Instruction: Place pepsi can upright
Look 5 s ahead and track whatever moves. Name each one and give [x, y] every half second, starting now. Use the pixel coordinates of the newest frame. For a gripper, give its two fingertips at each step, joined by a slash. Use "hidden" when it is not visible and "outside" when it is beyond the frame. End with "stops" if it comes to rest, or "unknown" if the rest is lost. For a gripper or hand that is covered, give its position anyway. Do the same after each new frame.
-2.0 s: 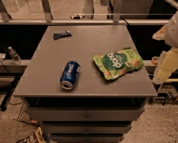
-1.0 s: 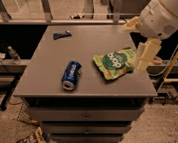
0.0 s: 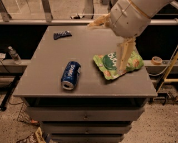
blue Pepsi can: [71, 75] [71, 75] [71, 75] [71, 75] [71, 75] [71, 75] [71, 75] [70, 75] [69, 75] [68, 72] [61, 66]
robot gripper: [86, 27]/[120, 74] [67, 42]/[107, 78] [52, 59]/[98, 81] [51, 63]/[94, 82] [48, 70]/[92, 85] [45, 75]/[88, 88] [43, 77]/[85, 89] [47, 78]/[82, 89] [56, 80]/[76, 88] [55, 77]/[74, 84] [48, 72]/[67, 78]

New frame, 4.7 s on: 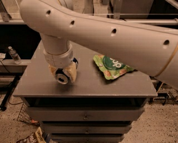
blue Pepsi can: [66, 70] [58, 65] [60, 66] [63, 70] [66, 66] [72, 62] [77, 61] [79, 62] [83, 61] [83, 59] [78, 59]
robot gripper: [54, 75]/[73, 82] [45, 70]/[65, 77] [46, 71]/[64, 79] [50, 74]/[65, 83] [52, 70]/[66, 79] [58, 65]/[69, 74] [63, 61]/[72, 72] [66, 59]/[73, 72] [70, 55]/[74, 69] [74, 50]/[71, 65] [72, 47]/[65, 61]

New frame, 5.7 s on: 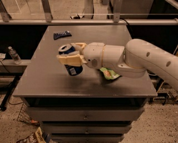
blue Pepsi can: [71, 60] [69, 65] [70, 69] [70, 69] [70, 69] [70, 69] [70, 69] [72, 66] [74, 59] [76, 57] [76, 58]
robot gripper: [70, 45]/[57, 57] [68, 50]/[55, 61] [70, 54]/[56, 65] [70, 55]/[56, 65] [70, 55]/[56, 65] [70, 55]/[56, 65] [70, 55]/[56, 65] [73, 52]/[59, 62] [76, 45]/[62, 54] [78, 43]/[64, 52] [79, 44]/[64, 54]

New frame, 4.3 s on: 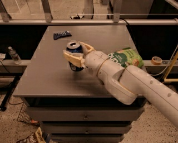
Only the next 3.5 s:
blue Pepsi can: [75, 56] [76, 58] [77, 60] [77, 63] [76, 65] [77, 64] [78, 65] [79, 66]
robot gripper: [78, 42]/[63, 51] [79, 44]/[64, 53] [80, 47]/[64, 56] [80, 49]/[65, 59] [80, 51]/[65, 60] [80, 51]/[65, 59] [86, 49]/[61, 64] [92, 47]/[56, 70]

